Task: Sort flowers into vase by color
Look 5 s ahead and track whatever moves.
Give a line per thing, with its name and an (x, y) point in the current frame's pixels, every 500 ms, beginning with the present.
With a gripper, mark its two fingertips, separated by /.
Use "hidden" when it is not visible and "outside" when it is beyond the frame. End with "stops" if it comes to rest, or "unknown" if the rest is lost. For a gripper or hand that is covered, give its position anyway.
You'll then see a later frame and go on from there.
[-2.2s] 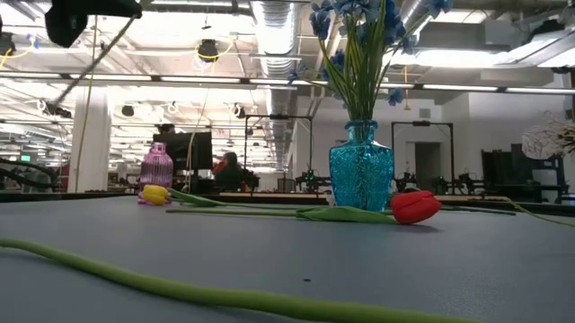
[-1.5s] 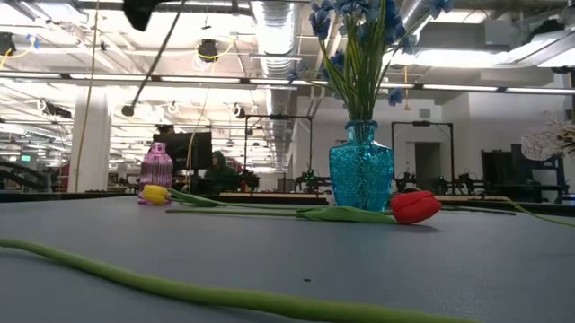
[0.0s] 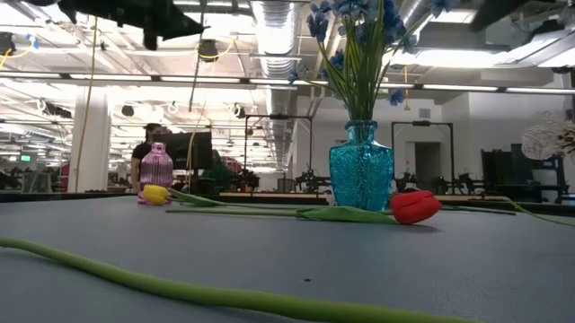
yellow tulip: (199, 47) (174, 47) (168, 52) (167, 58) (167, 70) (161, 90) (160, 104) stops
robot's left gripper: (203, 30)/(203, 30) (179, 45)/(179, 45) (172, 57)/(172, 57) (170, 65)/(170, 65) (168, 77)/(168, 77) (166, 95)/(166, 95) (162, 117)/(162, 117) (160, 122)/(166, 115) (143, 121)/(153, 110) (136, 126)/(146, 107) (118, 136)/(127, 116)
robot's right gripper: (466, 8)/(475, 35) (451, 24)/(460, 54) (428, 27)/(439, 56) (423, 35)/(434, 63) (422, 36)/(432, 63) (437, 18)/(439, 53) (549, 14)/(509, 65) outside outside outside outside

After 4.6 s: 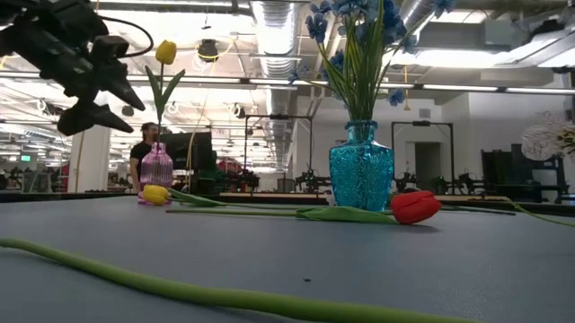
white flower sprig: (553, 157) (553, 166) (530, 170) hidden hidden (239, 16) (229, 23) (213, 37) (204, 46) (203, 44) (202, 41)
robot's left gripper: (132, 129)/(143, 109) (115, 136)/(124, 115) (113, 136)/(118, 116) (141, 93)/(136, 71) (143, 75)/(135, 49) (156, 67)/(152, 44) (157, 72)/(156, 50) (152, 88)/(157, 68) (123, 54)/(133, 42) (139, 29)/(149, 29) (164, 54)/(169, 46)
robot's right gripper: outside outside outside outside outside outside (230, 14)/(230, 15) (210, 42)/(210, 43) (203, 51)/(203, 52) (205, 48)/(206, 49) (201, 45)/(201, 46)

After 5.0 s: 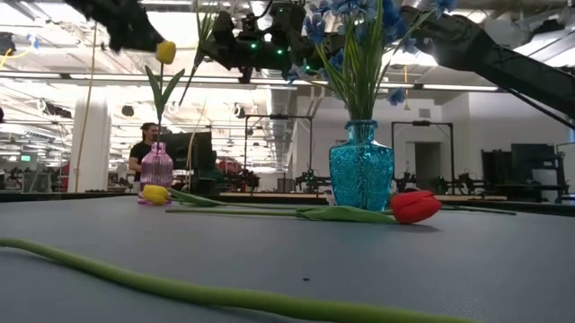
white flower sprig: (202, 41) (206, 45) (208, 47) (208, 49) (206, 50) (195, 52) (174, 60) (167, 73) (167, 76) (168, 86) (165, 100)
robot's left gripper: (164, 54)/(169, 46) (192, 71)/(196, 63) (210, 68)/(214, 60) (211, 70)/(213, 68) (210, 71)/(210, 71) (193, 58)/(193, 58) (178, 67)/(178, 67) (169, 85)/(169, 85) (168, 92)/(168, 92) (168, 107)/(168, 107) (167, 116)/(167, 116)
robot's right gripper: (201, 45)/(201, 46) (205, 48)/(206, 49) (208, 55)/(208, 56) (206, 53)/(206, 55) (205, 53)/(210, 62) (218, 49)/(228, 62) (236, 49)/(243, 65) (238, 51)/(244, 69) (235, 46)/(240, 64) (239, 23)/(243, 44) outside

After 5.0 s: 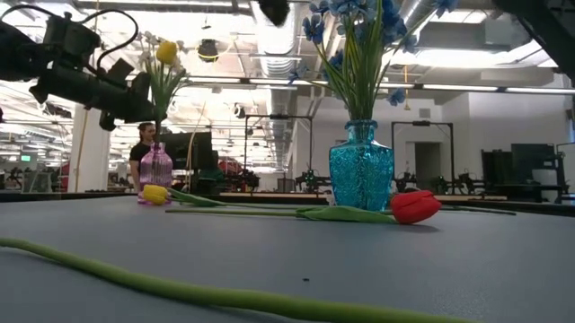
white flower sprig: (165, 100) (164, 115) stops
white flower sprig: (413, 203) (413, 203) (413, 203) (413, 203) (413, 203) (413, 203) (413, 203) (413, 203) (412, 197) (403, 166) (394, 135)
robot's left gripper: (167, 116)/(167, 116) (164, 132)/(164, 132) (161, 139)/(163, 138) (159, 138)/(167, 132) (159, 133)/(167, 126) (143, 129)/(152, 123) (133, 121)/(143, 111) (123, 120)/(132, 107) (140, 102)/(148, 84) (149, 96)/(156, 76) (173, 62)/(174, 37)
robot's right gripper: outside outside/(275, 8) outside outside outside outside (395, 54)/(398, 61) (391, 116)/(402, 125) (398, 185)/(410, 187) (401, 213)/(408, 212) (399, 163)/(400, 163)

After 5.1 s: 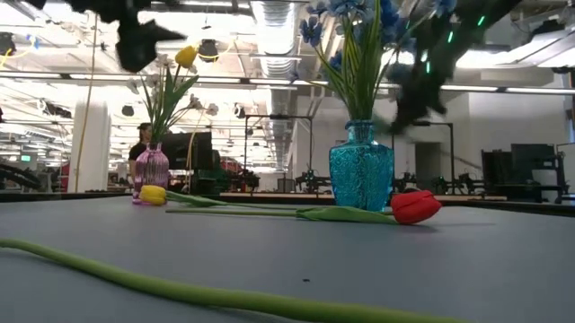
white flower sprig: (392, 129) hidden hidden (223, 25) (228, 31) (223, 30) (228, 34) (231, 35) (234, 34) (200, 38) (133, 43)
robot's left gripper: (185, 38)/(183, 10) outside (213, 4)/outside outside (198, 16)/outside outside outside outside outside outside outside
robot's right gripper: (390, 135)/(391, 136) outside outside outside outside outside outside outside outside outside outside

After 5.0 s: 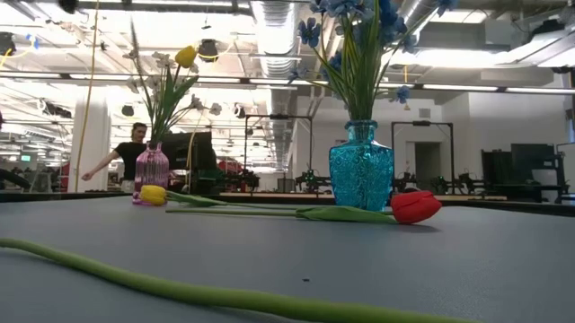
yellow tulip: (169, 110) (169, 110) (169, 110) (169, 110) (169, 110) (169, 110) (169, 110) (169, 110) (166, 109) (165, 109) (151, 100)
white flower sprig: (164, 116) (164, 116) (164, 116) (164, 116) (164, 116) (164, 116) (164, 116) (163, 116) (162, 115) (163, 114) (149, 111)
white flower sprig: (136, 43) (108, 45) (114, 50) (136, 55) (146, 61) (149, 64) (146, 61) (146, 66) (149, 73) (153, 79) (151, 89)
robot's left gripper: outside (104, 15)/(104, 15) (112, 27)/(112, 27) (129, 23)/(129, 23) (150, 51)/(150, 51) (149, 58)/(149, 58) (143, 43)/(143, 43) (142, 46)/(142, 46) (143, 57)/(143, 57) (153, 66)/(153, 66) (151, 80)/(151, 80)

